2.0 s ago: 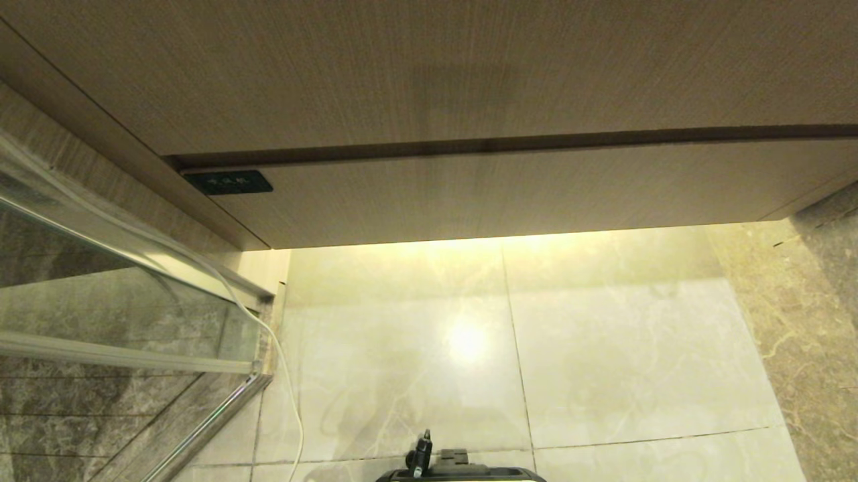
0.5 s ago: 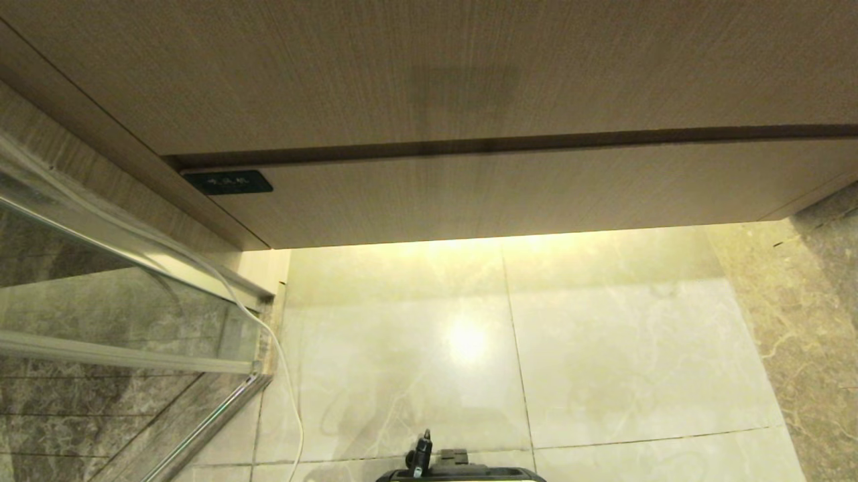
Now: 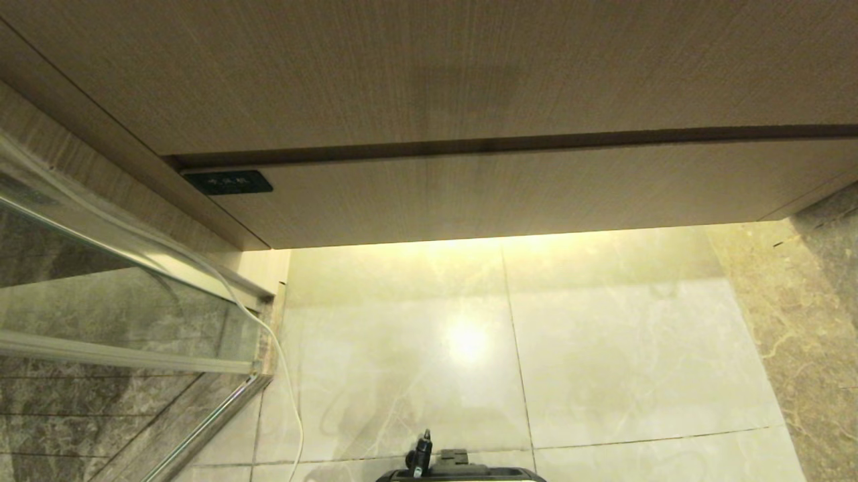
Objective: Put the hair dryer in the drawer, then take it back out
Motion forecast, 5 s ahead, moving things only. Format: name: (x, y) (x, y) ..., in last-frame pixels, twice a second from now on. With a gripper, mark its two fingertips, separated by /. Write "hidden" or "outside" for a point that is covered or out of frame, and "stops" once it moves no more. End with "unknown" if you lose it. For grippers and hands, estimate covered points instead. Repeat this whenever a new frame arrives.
robot's right gripper: outside outside outside outside outside (728, 292)/(728, 290) (666, 254)/(667, 252) (651, 269)/(655, 255) (633, 255)/(648, 203) (611, 256)/(623, 184) (612, 235)/(629, 157)

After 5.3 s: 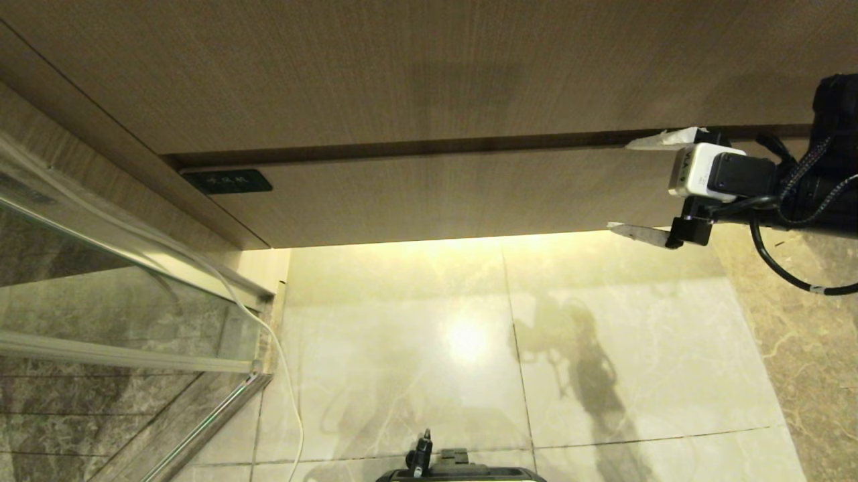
wide wooden drawer: (509, 193) (509, 193) (509, 193) (509, 193) (509, 193) (507, 221) (507, 241) (512, 285) (517, 314) stops
robot's right gripper: (608, 225)/(628, 147) (601, 222)/(620, 145) (596, 213)/(618, 138) (592, 215)/(613, 144) (588, 233)/(604, 165) (606, 273)/(615, 205) (639, 316)/(641, 243) (726, 375)/(723, 287) outside outside outside

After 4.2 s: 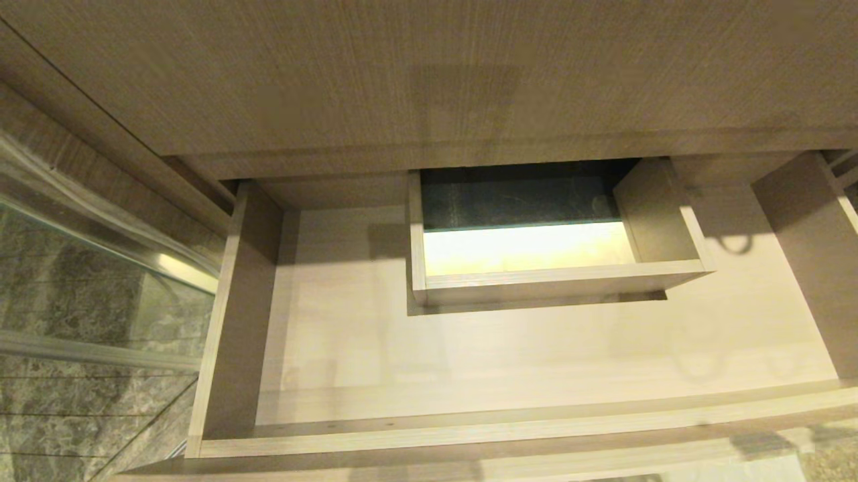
wide wooden drawer: (519, 320) (519, 320) (519, 320) (519, 320) (519, 320) (519, 320) (519, 320) (558, 329) (570, 332) (580, 336) (550, 331)

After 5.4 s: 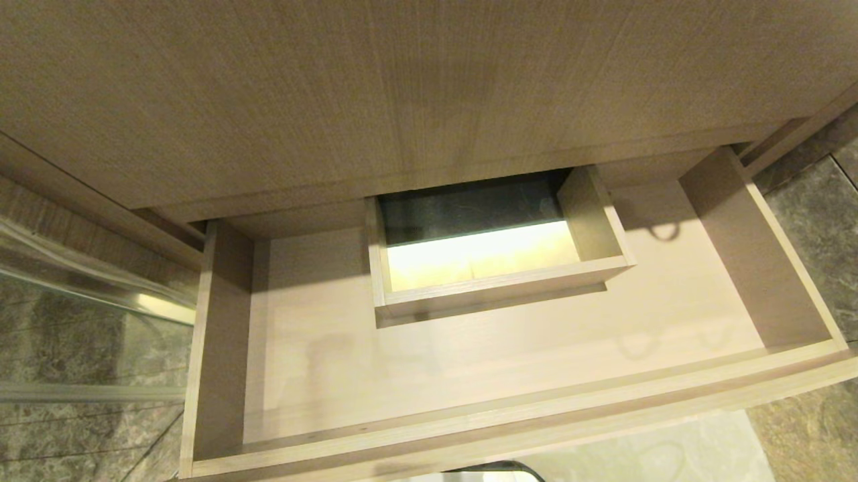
wide wooden drawer: (499, 321) (494, 326) (491, 333) (488, 338) (484, 341) (483, 343) (483, 344) (484, 354) (485, 384) (488, 412) (493, 447)
white hair dryer with cord: hidden hidden hidden (778, 4) (717, 26) (695, 44) (681, 60) (687, 73) (709, 110) (732, 153) (758, 202)

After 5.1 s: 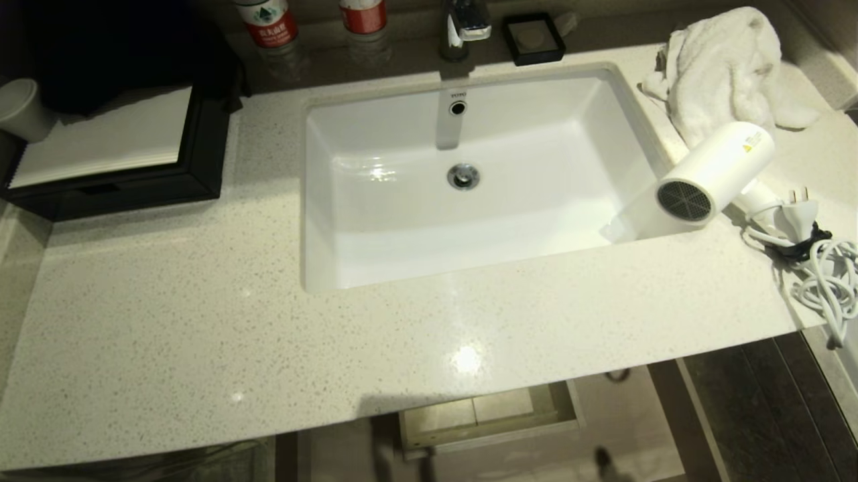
white hair dryer with cord: (761, 209) (768, 223) stops
robot's right gripper: outside outside outside outside outside outside (852, 268)/outside (805, 259)/outside (770, 256)/(818, 207) (748, 257)/(791, 213) (734, 253)/(774, 209)

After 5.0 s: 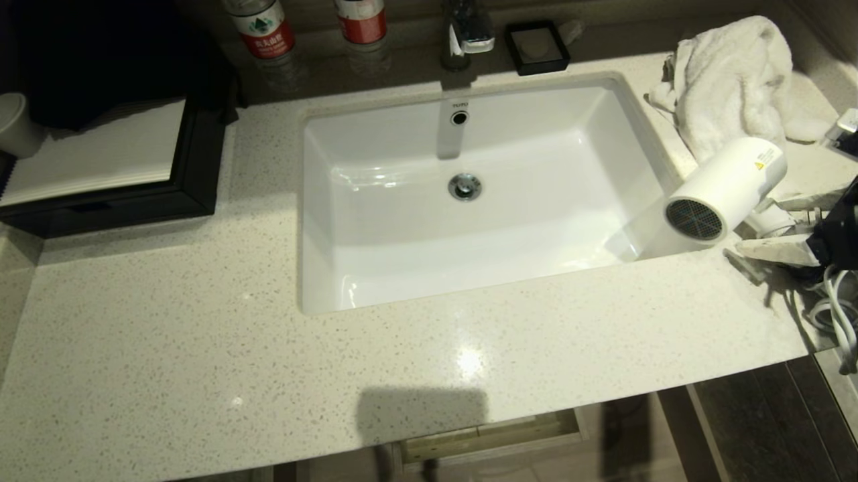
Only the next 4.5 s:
wide wooden drawer: (496, 467) (496, 467) (496, 467) (496, 467) (496, 467) (496, 467) (494, 458) (492, 444) (488, 411) (485, 382)
white hair dryer with cord: (770, 226) (770, 226) (770, 226) (784, 217) (819, 198) (843, 185) (852, 183) (854, 186) (855, 182) (854, 191)
robot's right gripper: (734, 253)/(774, 209) (733, 255)/(772, 212) (745, 249)/(763, 229) (758, 241)/(774, 224) (791, 227)/(811, 211) outside outside outside outside outside

